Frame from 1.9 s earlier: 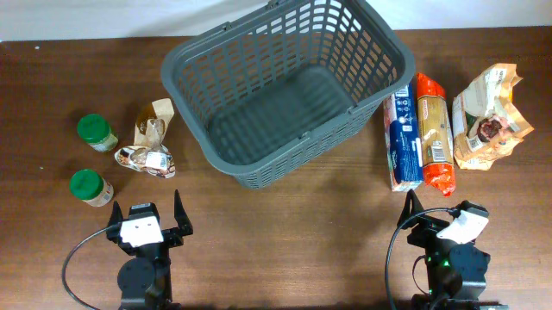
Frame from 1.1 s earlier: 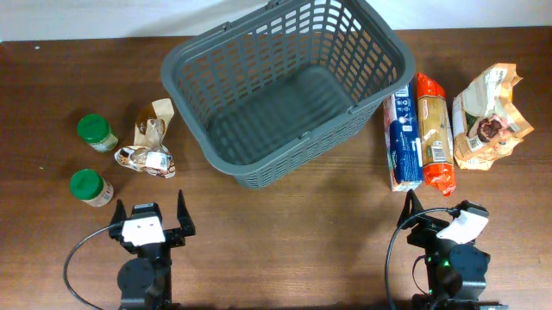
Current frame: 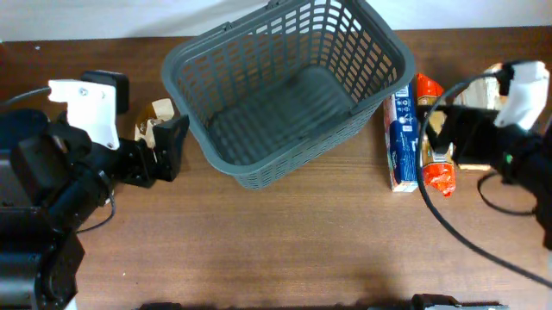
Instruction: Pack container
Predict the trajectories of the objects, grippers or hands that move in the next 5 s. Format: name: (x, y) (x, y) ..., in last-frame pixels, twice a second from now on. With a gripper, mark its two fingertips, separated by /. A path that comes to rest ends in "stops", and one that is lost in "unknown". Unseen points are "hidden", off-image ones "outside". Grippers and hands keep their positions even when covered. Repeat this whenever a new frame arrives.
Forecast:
grey plastic basket: (287, 91) (287, 91) (287, 91) (285, 89) (294, 82) (303, 76) (302, 76) (265, 74) (262, 74) stops
robot's left gripper: (120, 111)/(182, 120) (244, 184)/(244, 184) (287, 192)/(287, 192) (286, 177)/(286, 177) (242, 151)/(242, 151) (228, 149)/(229, 150) (139, 153)/(152, 155) (134, 170)/(146, 170) (130, 176)/(148, 177) (133, 174)/(152, 175) (144, 177)/(162, 179)
robot's right gripper: (420, 111)/(467, 114) (395, 76)/(395, 76) (368, 74)/(368, 74) (371, 82)/(371, 82) (372, 101)/(372, 101) (416, 31)/(416, 31) (438, 47)/(438, 47) (378, 57)/(378, 57) (412, 85)/(453, 97) (393, 129)/(432, 137) (392, 148)/(411, 153)

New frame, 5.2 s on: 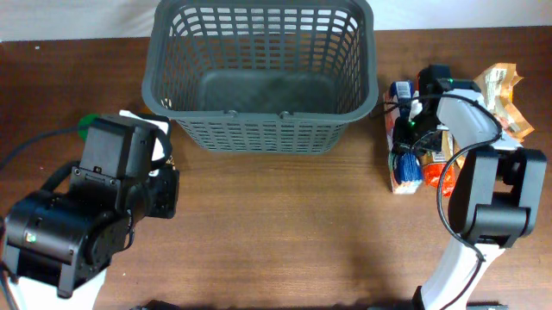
blue tissue multipack: (404, 138) (405, 79) (317, 36) (297, 55) (276, 74) (260, 89) stops
robot's left gripper: (147, 176)/(164, 178) (107, 157)/(171, 160) (19, 163)/(86, 137) (6, 174)/(71, 141) stops
robot's right gripper: (401, 152)/(403, 152) (437, 69)/(440, 70) (318, 41)/(321, 38) (275, 45)/(277, 42) (279, 79)/(288, 66) (308, 61)/(336, 42) (451, 62)/(495, 74) (414, 128)/(447, 140) (422, 150)/(433, 154) (427, 152)/(427, 152) (428, 151)/(428, 151)

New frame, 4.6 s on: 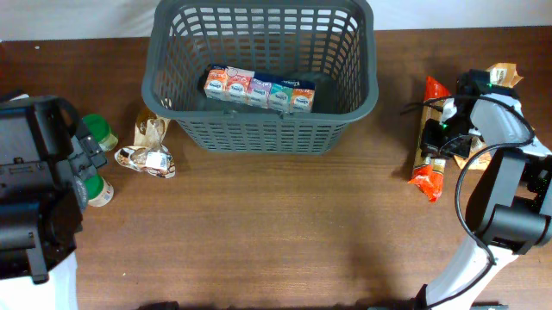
orange spaghetti packet: (432, 139) (431, 139) (430, 139) (437, 108) (366, 74) (260, 54) (243, 56) (258, 67) (269, 75) (270, 78) (271, 79)
robot's right gripper: (426, 156)/(427, 156) (426, 148)/(432, 150) (415, 151)/(447, 161) (423, 156)/(425, 156) (412, 46)/(415, 45) (271, 57)/(272, 53) (281, 74)/(282, 71) (299, 70)/(301, 67) (288, 79)/(302, 48) (369, 25)/(423, 8) (474, 78)/(517, 97)

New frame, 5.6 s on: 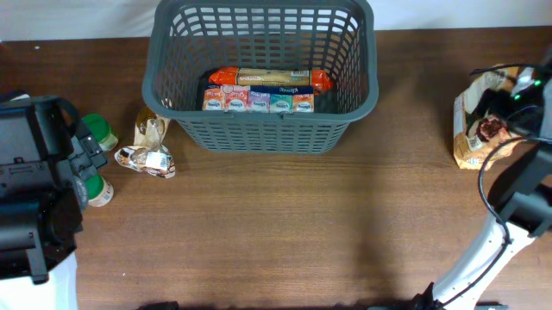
large orange and white pouch: (490, 118) (485, 121) (512, 53) (392, 36) (278, 36) (290, 58) (297, 65) (299, 62) stops
robot's left gripper: (7, 175)/(72, 142) (7, 175)/(72, 142) (7, 175)/(72, 142) (7, 175)/(72, 142) (7, 175)/(72, 142) (7, 175)/(72, 142) (7, 175)/(72, 142) (7, 175)/(72, 142) (38, 139)/(99, 110) (91, 143)/(133, 132) (114, 140)/(152, 139)
robot's right gripper: (473, 118)/(509, 136) (478, 130)/(479, 131) (510, 65)/(513, 66) (379, 26)/(381, 25) (305, 50)/(306, 48) (315, 72)/(317, 68) (299, 52)/(335, 25) (437, 44)/(521, 22) (486, 104)/outside (474, 98)/(541, 108) (470, 95)/(535, 105)

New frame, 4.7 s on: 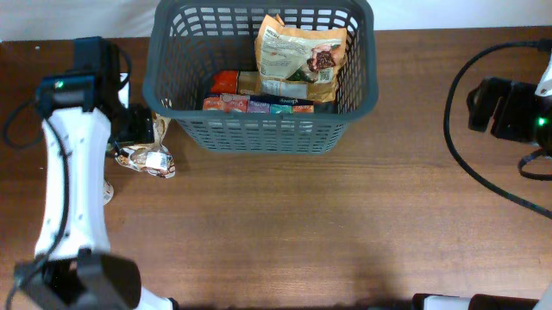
grey plastic basket: (260, 74) (261, 74) (262, 74) (263, 74) (287, 73) (316, 72) stops
blue tissue multipack: (259, 103) (259, 103) (259, 103) (260, 103) (278, 103) (299, 102) stops
orange spaghetti packet: (271, 84) (271, 84) (271, 84) (272, 84) (290, 83) (310, 83) stops
large orange and white pouch: (300, 60) (301, 60) (301, 60) (302, 59) (321, 57) (343, 54) stops
small crumpled brown and white bag: (148, 142) (154, 142) (159, 142) (165, 141) (173, 142) (181, 143) (178, 140) (165, 103) (161, 40) (258, 48) (271, 67)
robot's left gripper: (104, 141)/(144, 137) (123, 149)/(158, 150) (134, 138)/(166, 140) (141, 142)/(176, 142) (168, 132)/(207, 141) (154, 145)/(193, 149) (173, 150)/(184, 152) (169, 113)/(169, 113) (166, 4)/(166, 4) (269, 21)/(269, 21) (251, 38)/(264, 66)
robot's right gripper: (473, 97)/(539, 108) (469, 95)/(534, 105) (469, 95)/(533, 105) (468, 95)/(533, 105) (468, 95)/(533, 105) (465, 95)/(528, 105) (464, 95)/(527, 105) (462, 95)/(525, 104) (460, 94)/(522, 104) (455, 94)/(516, 104) (452, 94)/(512, 103)

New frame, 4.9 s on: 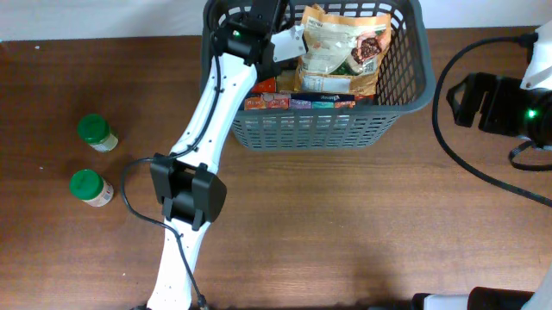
robot's left gripper: (258, 51)/(263, 62) (214, 0)/(252, 40) (26, 72)/(89, 65) (51, 128)/(95, 115) (79, 143)/(117, 130) (91, 138)/(116, 131) (100, 139)/(116, 134) (106, 133)/(122, 127) (107, 3)/(137, 11) (253, 35)/(268, 55) (267, 77)/(273, 94)
robot's right gripper: (452, 94)/(512, 103) (452, 94)/(512, 103) (452, 94)/(512, 103) (452, 94)/(512, 103) (458, 94)/(519, 104) outside outside stops

